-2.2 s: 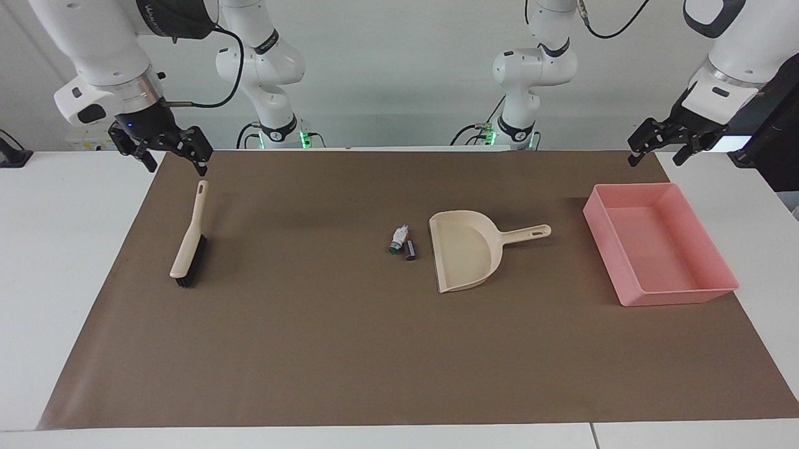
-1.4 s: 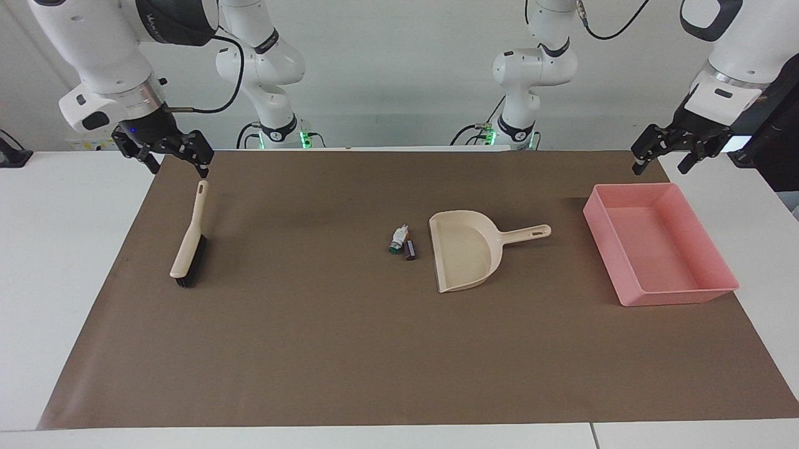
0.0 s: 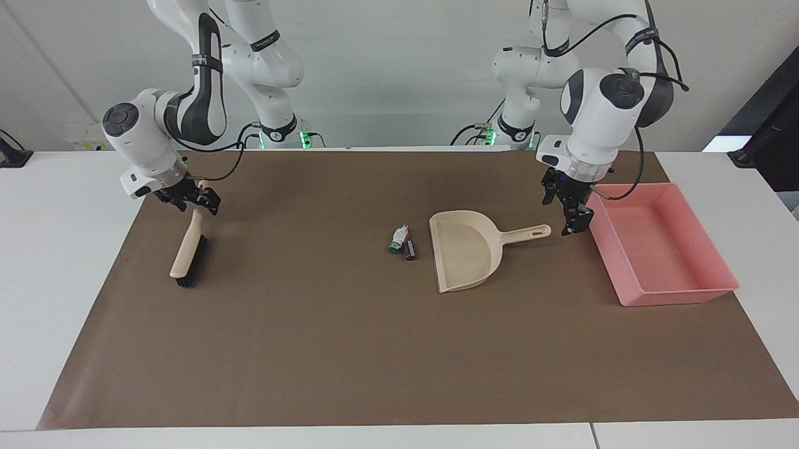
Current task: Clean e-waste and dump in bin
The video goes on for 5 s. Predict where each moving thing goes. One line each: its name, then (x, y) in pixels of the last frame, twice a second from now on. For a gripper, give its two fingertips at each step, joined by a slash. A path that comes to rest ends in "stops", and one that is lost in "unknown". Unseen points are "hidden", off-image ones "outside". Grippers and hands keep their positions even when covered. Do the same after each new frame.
beige hand brush: (191, 241) (191, 241) (199, 241) (248, 235) (298, 229) (338, 224) (374, 223) (393, 223) (425, 225) (452, 223) (419, 217)
green and white push-button switch: (398, 239) (398, 239) (398, 239) (398, 239) (398, 239) (398, 239) (398, 239) (405, 238) (441, 238) (466, 240) (471, 240)
dark cylindrical capacitor: (411, 249) (411, 249) (411, 249) (411, 249) (411, 249) (411, 249) (411, 249) (415, 249) (457, 251) (486, 254) (494, 256)
robot's left gripper: (549, 204)/(568, 232) (521, 218)/(535, 244) (516, 223)/(529, 249) (516, 230)/(523, 244) (525, 231)/(530, 241) (535, 230)/(540, 240) (527, 231)/(531, 240) (522, 229)/(525, 239) stops
robot's right gripper: (184, 210)/(214, 213) (193, 213)/(211, 214) (201, 212)/(210, 213) (242, 204)/(252, 204) (301, 194)/(310, 195) (341, 192)/(350, 193) (373, 194)/(382, 196) (384, 195)/(393, 196) (417, 195)/(425, 194) (450, 194)/(459, 192) (436, 184)/(445, 182)

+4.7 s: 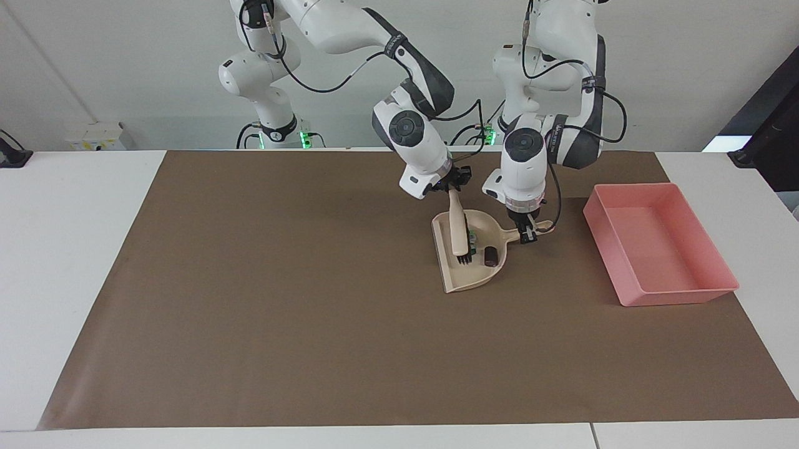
beige hand brush: (459, 222) (395, 214) (279, 230) (198, 242) (188, 241) (191, 238) stops
beige dustpan: (476, 247) (480, 247) (516, 237) (587, 223) (661, 209) (693, 206) (710, 211) (734, 197) (720, 191) (643, 201) (548, 217)
green and white push-button switch: (471, 241) (471, 240) (506, 230) (575, 216) (648, 201) (674, 200) (624, 228) (621, 228) (621, 228) hidden (621, 228)
dark cylindrical capacitor: (491, 256) (496, 257) (534, 248) (607, 234) (684, 216) (693, 213) hidden hidden hidden hidden hidden
robot's left gripper: (522, 231)/(525, 240) (523, 232)/(527, 242) (561, 223)/(566, 233) (640, 207)/(647, 217) (717, 183)/(727, 193) (758, 175)/(766, 185) (780, 172)/(788, 183) outside outside (707, 170)/(713, 181) (606, 195)/(610, 206)
robot's right gripper: (450, 192)/(459, 190) (406, 176)/(415, 176) (279, 194)/(289, 194) (194, 208)/(203, 208) (191, 210)/(201, 210) (193, 210)/(202, 210) (192, 209)/(201, 209) (190, 209)/(203, 208) (168, 210)/(203, 210) (150, 205)/(194, 207) (147, 160)/(193, 167)

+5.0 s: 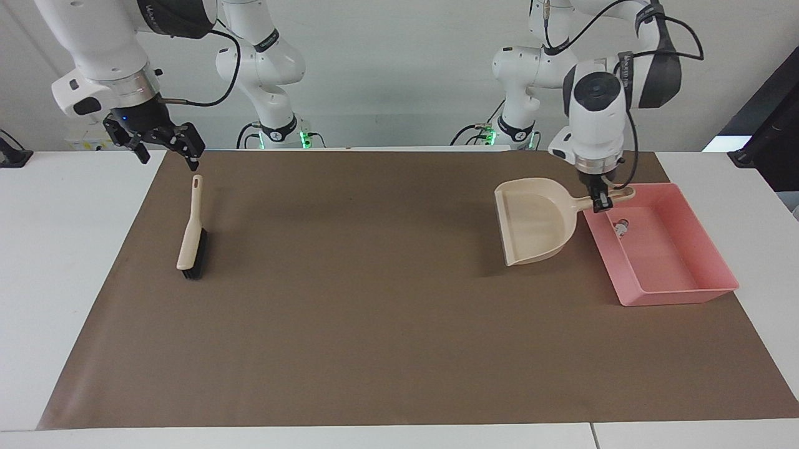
beige dustpan: (542, 218) (498, 237) stops
robot's left gripper: (600, 197)/(604, 208) (546, 222)/(549, 232) (541, 226)/(544, 237) (559, 201)/(579, 226) (585, 192)/(621, 205) (595, 195)/(632, 193) (633, 169)/(672, 164) (637, 163)/(675, 158) (628, 160)/(666, 158) (624, 159)/(663, 157) (633, 159)/(672, 156)
robot's right gripper: (147, 160)/(193, 167) (150, 165)/(194, 172) (156, 163)/(201, 169) (157, 151)/(203, 156) stops

